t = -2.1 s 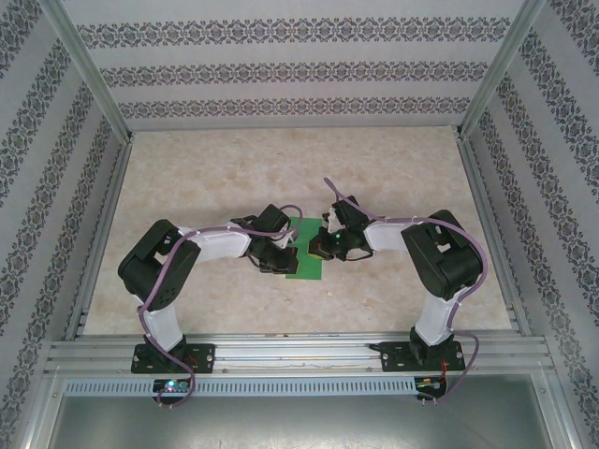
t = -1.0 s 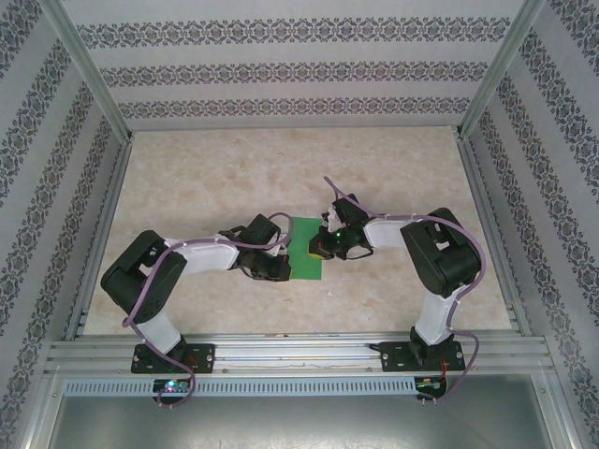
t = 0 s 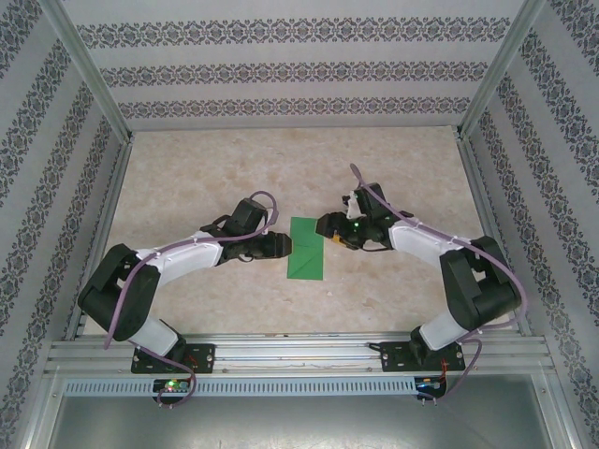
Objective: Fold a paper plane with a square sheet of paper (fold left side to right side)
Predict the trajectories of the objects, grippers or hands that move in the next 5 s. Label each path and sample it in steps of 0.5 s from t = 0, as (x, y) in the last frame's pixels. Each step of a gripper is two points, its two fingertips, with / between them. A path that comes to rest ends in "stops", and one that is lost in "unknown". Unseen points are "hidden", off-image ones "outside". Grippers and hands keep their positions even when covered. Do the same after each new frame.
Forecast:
green paper sheet: (306, 248) (306, 248) (306, 248) (306, 248) (306, 247) (306, 248) (308, 241) (317, 207) (317, 192) (315, 181) (313, 170)
robot's left gripper: (277, 249)/(290, 249) (280, 249)/(293, 248) (286, 251)/(297, 250) (294, 251)/(297, 250) (292, 244)/(293, 244) (289, 244)/(289, 244) (286, 245)/(291, 244) (258, 211)/(275, 204) (275, 181)/(281, 174) (299, 184)/(301, 178) (302, 182)/(302, 180)
robot's right gripper: (317, 231)/(332, 239) (333, 240)/(354, 256) (332, 239)/(351, 255) (332, 239)/(351, 256) (322, 238)/(334, 248) (306, 242)/(317, 248) (306, 244)/(309, 246) (318, 215)/(318, 215) (333, 172)/(333, 172) (320, 170)/(320, 170) (318, 170)/(318, 170)

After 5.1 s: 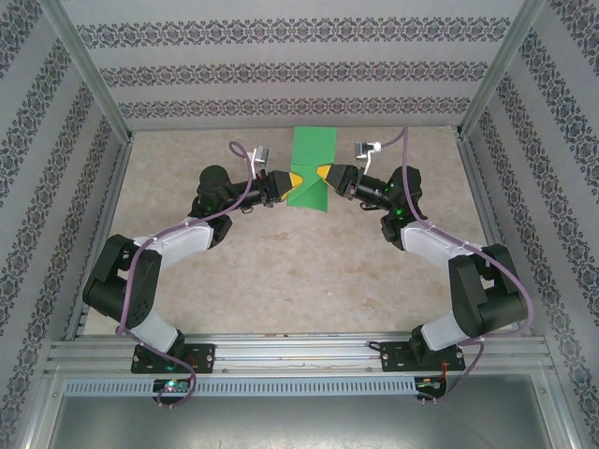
green paper sheet: (313, 168) (308, 178) (278, 196) (278, 224) (283, 239) (288, 244) stops
robot's left gripper: (302, 182)/(302, 181) (298, 189)/(298, 189) (275, 208)/(275, 208) (277, 236)/(277, 236) (287, 249)/(287, 249) (297, 254)/(306, 255) (293, 230)/(313, 229) (246, 227)/(264, 221) (249, 231)/(263, 225) (255, 238)/(267, 232) (266, 250)/(274, 246)
robot's right gripper: (318, 170)/(318, 171) (333, 178)/(336, 181) (361, 200)/(381, 208) (379, 212)/(407, 224) (381, 216)/(409, 229) (382, 217)/(410, 231) (372, 221)/(395, 233) (327, 237)/(337, 242) (307, 241)/(307, 241) (307, 247)/(307, 247) (307, 246)/(307, 246)

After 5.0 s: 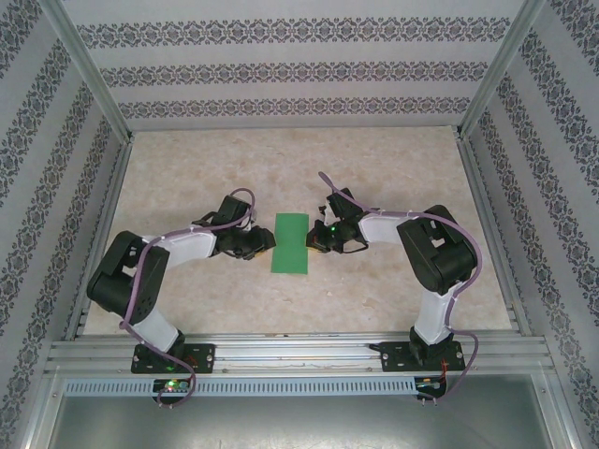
robot's left gripper: (266, 250)/(274, 245) (271, 252)/(278, 248) (273, 253)/(280, 250) (275, 252)/(280, 249) (276, 248)/(283, 243) (279, 244)/(281, 243) (282, 242)/(282, 242) (284, 243)/(284, 243) (285, 244)/(285, 244) (283, 245)/(285, 243) (265, 232)/(270, 227)
robot's right gripper: (307, 246)/(307, 246) (307, 246)/(307, 246) (307, 247)/(307, 247) (307, 247)/(307, 247) (307, 247)/(307, 247) (307, 246)/(307, 246) (313, 237)/(322, 238) (290, 273)/(307, 258) (284, 270)/(298, 254) (291, 262)/(292, 262) (296, 262)/(296, 262)

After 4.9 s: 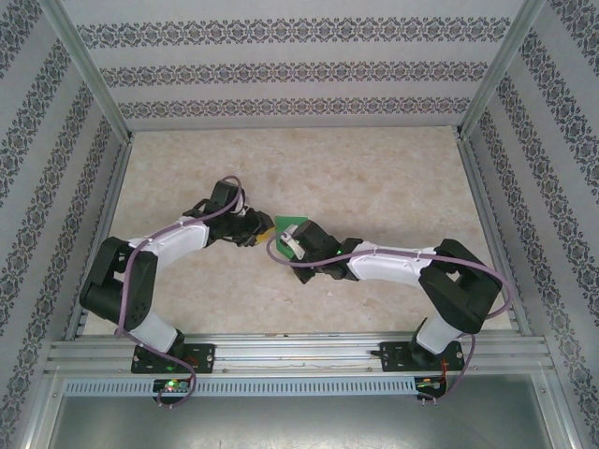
robot's left gripper: (268, 235)/(274, 229) (280, 224)/(282, 222) (291, 238)/(292, 238) stops

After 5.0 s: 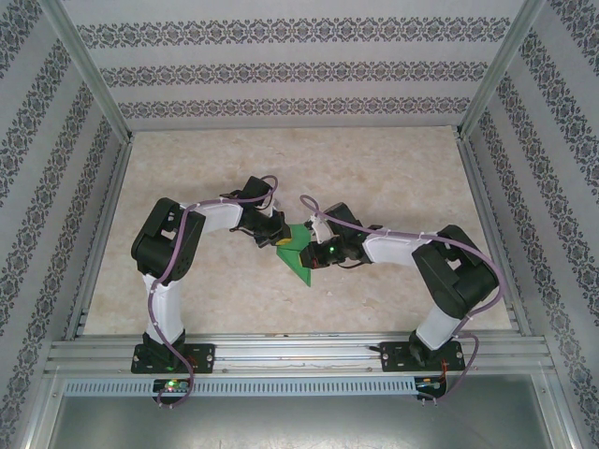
robot's left gripper: (290, 241)/(291, 241) (290, 241)/(291, 241) (290, 241)/(291, 241) (290, 241)/(291, 241) (289, 241)/(291, 240) (283, 229)/(283, 228) (294, 252)/(294, 251) (291, 259)/(291, 259) stops
robot's right gripper: (300, 262)/(300, 262) (303, 262)/(303, 262) (303, 261)/(303, 261) (302, 263)/(302, 263) (301, 264)/(301, 264) (301, 264)/(301, 264) (302, 264)/(302, 264) (301, 264)/(301, 264) (301, 264)/(302, 264) (304, 255)/(313, 255) (308, 270)/(308, 270)

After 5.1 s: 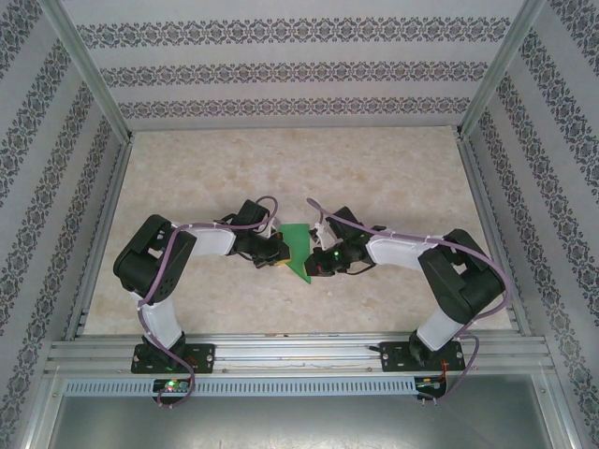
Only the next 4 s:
robot's left gripper: (290, 260)/(290, 260) (290, 260)/(290, 260) (290, 260)/(290, 260) (288, 256)/(289, 255) (282, 240)/(285, 239) (287, 255)/(288, 255) (296, 266)/(297, 266) stops

